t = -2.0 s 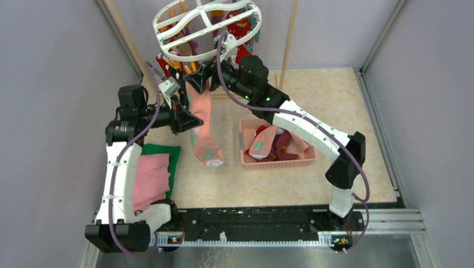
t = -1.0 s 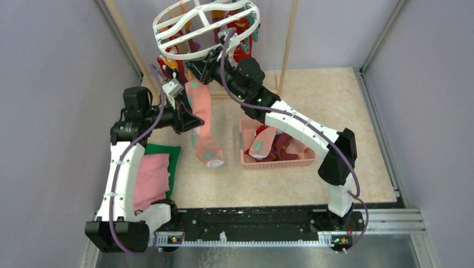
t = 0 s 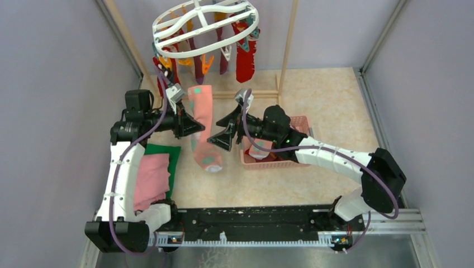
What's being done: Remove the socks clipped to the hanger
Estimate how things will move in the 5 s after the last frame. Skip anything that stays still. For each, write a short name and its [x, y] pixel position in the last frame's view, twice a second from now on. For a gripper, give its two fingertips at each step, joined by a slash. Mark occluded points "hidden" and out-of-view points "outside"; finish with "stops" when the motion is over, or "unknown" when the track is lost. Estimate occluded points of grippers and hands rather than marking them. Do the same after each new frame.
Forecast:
pink sock with mint patches: [204, 128] [205, 127] [250, 146] [265, 145] [268, 146] [270, 147] [272, 145] stops
navy Santa sock: [169, 78] [177, 83] [161, 74] [159, 74] stops
red sock: [164, 73] [176, 69] [175, 70] [173, 63] [174, 63] [175, 64] [174, 62] [173, 60] [173, 59] stops
white round clip hanger: [205, 26] [203, 26] [201, 25] [199, 25] [197, 25] stops
robot's left gripper: [204, 127]/[204, 127] [205, 125]/[205, 126] [197, 114]/[207, 127] [194, 112]/[206, 125] [192, 110]/[204, 124] [181, 107]/[196, 118] [160, 104]/[177, 111] [145, 99]/[161, 101] [149, 91]/[163, 92] [153, 81]/[160, 82] [158, 84]/[158, 84]
robot's right gripper: [207, 139]/[215, 124] [206, 140]/[206, 140] [244, 128]/[244, 128] [263, 133]/[263, 133] [264, 137]/[283, 132] [256, 133]/[262, 130] [256, 134]/[258, 133] [239, 124]/[255, 112] [243, 131]/[257, 118] stops

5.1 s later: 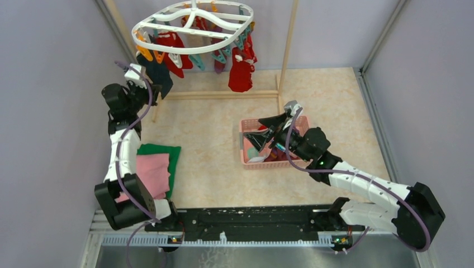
navy Santa sock: [157, 75] [176, 89] [195, 94] [199, 92] [203, 88] [219, 84] [239, 83] [238, 93] [227, 102] [224, 105] [225, 107]
navy Santa sock: hidden hidden hidden hidden hidden hidden [205, 85] [216, 86] [208, 88] stops
red sock: [174, 55] [176, 59] [166, 67] [166, 75] [171, 76] [181, 79] [194, 83] [200, 84] [189, 82] stops
white round clip hanger: [193, 25] [199, 24] [205, 24] [205, 23] [206, 24] [207, 22] [207, 18] stops
robot's left gripper: [161, 85]/[161, 85] [183, 100]/[183, 100] [203, 108]/[203, 108] [209, 107]/[209, 107] [209, 105]/[209, 105] [193, 99]/[210, 108] [187, 95]/[205, 108] [192, 99]/[209, 111] [208, 105]/[220, 114] [214, 99]/[222, 107] [219, 104]/[222, 107]
robot's right gripper: [244, 132]/[258, 120] [235, 126]/[249, 112] [212, 114]/[227, 96] [199, 129]/[212, 108] [202, 106]/[203, 106] [226, 99]/[226, 99] [263, 90]/[263, 90] [234, 118]/[234, 118] [223, 121]/[223, 121] [222, 127]/[222, 127] [223, 129]/[222, 128]

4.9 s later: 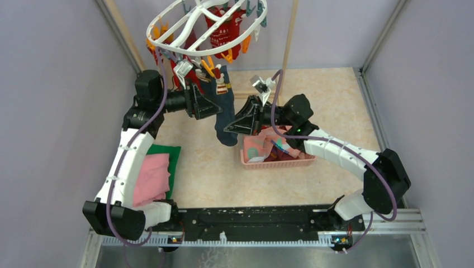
navy Santa sock: [224, 107] [227, 107] [227, 102] [228, 101] [229, 100] [228, 106] [238, 128] [258, 144] [270, 141] [273, 145] [274, 145]
navy Santa sock: [207, 89] [207, 89] [207, 89] [205, 90] [206, 90] [208, 89] [212, 88] [216, 86] [218, 87] [217, 91] [230, 90]
red sock: [187, 80] [190, 80] [190, 80] [182, 79] [183, 79] [185, 80] [191, 81] [198, 82] [201, 82] [200, 87] [213, 86]
robot's left gripper: [218, 104]/[223, 108] [222, 105]/[222, 105] [221, 104]/[221, 104] [223, 102]/[223, 102] [224, 102]/[224, 102] [224, 104]/[224, 104] [241, 118]/[241, 118] [265, 152]/[265, 152] [276, 131]/[276, 131] [273, 132]/[278, 151] [231, 138]/[235, 159]
robot's right gripper: [223, 129]/[222, 128] [223, 131]/[222, 127] [231, 96]/[246, 81] [215, 76]/[231, 63] [202, 70]/[216, 58] [207, 57]/[208, 56] [215, 57]/[216, 57] [219, 55]/[221, 55] [220, 56]/[221, 55] [222, 60]/[224, 60] [237, 60]/[240, 58]

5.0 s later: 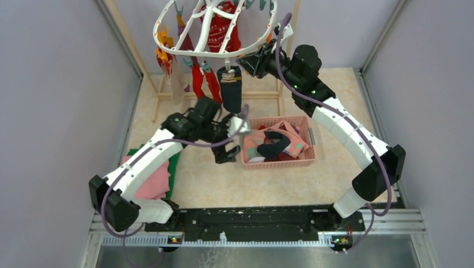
navy Santa sock: [230, 90] [227, 83] [223, 81] [218, 85] [223, 98] [227, 101] [226, 100] [225, 99] [229, 104] stops
red sock: [213, 86] [211, 81] [207, 82] [194, 80] [199, 81] [205, 84] [204, 80] [201, 78] [204, 78] stops
robot's left gripper: [232, 139]/[235, 160] [203, 112]/[212, 129] [195, 98]/[207, 113] [192, 94]/[205, 109] [197, 84]/[209, 96] [207, 88]/[214, 97] [221, 101]/[224, 107] [225, 103]/[225, 103] [230, 107]/[230, 107] stops
robot's right gripper: [236, 60]/[240, 58] [239, 95]/[250, 83] [212, 103]/[223, 89] [215, 88]/[215, 88] [218, 103]/[218, 103] [226, 110]/[226, 109] [223, 110]/[223, 109] [230, 107]/[234, 94] [227, 85]/[230, 72] [214, 75]/[217, 66] [213, 58]/[212, 52]

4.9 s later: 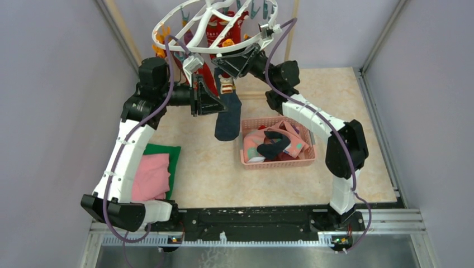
navy Santa sock: [227, 104] [227, 104] [230, 117] [248, 138] [265, 144] stops
red sock: [207, 79] [206, 78] [211, 79] [209, 80] [217, 84] [210, 85] [208, 89] [196, 82] [209, 91] [248, 77] [243, 92]
robot's left gripper: [228, 108]/[228, 108] [227, 107]/[227, 107] [231, 112]/[231, 112] [256, 132]/[256, 132] [264, 130]/[268, 148] [226, 126]/[231, 147] [188, 105]/[199, 124] [155, 94]/[171, 107] [158, 96]/[174, 108] [167, 93]/[182, 105] [192, 95]/[203, 110]
robot's right gripper: [212, 59]/[212, 52] [215, 53]/[215, 50] [220, 48]/[220, 48] [226, 49]/[226, 49] [231, 50]/[231, 49] [229, 62]/[233, 57] [214, 103]/[228, 93] [186, 90]/[201, 79] [204, 91]/[205, 91] [248, 74]/[248, 74] [236, 94]/[236, 93]

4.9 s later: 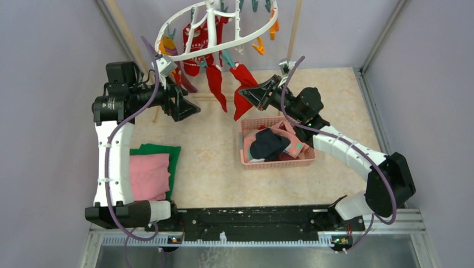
red sock: [244, 90] [236, 96] [227, 96] [224, 97] [222, 98] [219, 100] [215, 101] [210, 101] [211, 105] [220, 114] [243, 114]
robot's left gripper: [188, 93]/[199, 108] [210, 100]/[218, 115] [214, 97]/[221, 110] [206, 80]/[218, 90] [205, 74]/[218, 79] [196, 65]/[212, 67] [199, 63]/[213, 63] [201, 61]/[214, 61] [203, 59]/[212, 59] [206, 58]/[206, 58] [207, 58]/[208, 58]
robot's right gripper: [239, 89]/[239, 89] [229, 100]/[230, 98] [220, 97]/[220, 95] [219, 99]/[219, 97] [217, 101]/[217, 99] [214, 103]/[215, 102] [210, 106]/[210, 105] [204, 108]/[205, 106] [201, 109]/[201, 108] [200, 111]/[201, 110] [234, 113]/[235, 111]

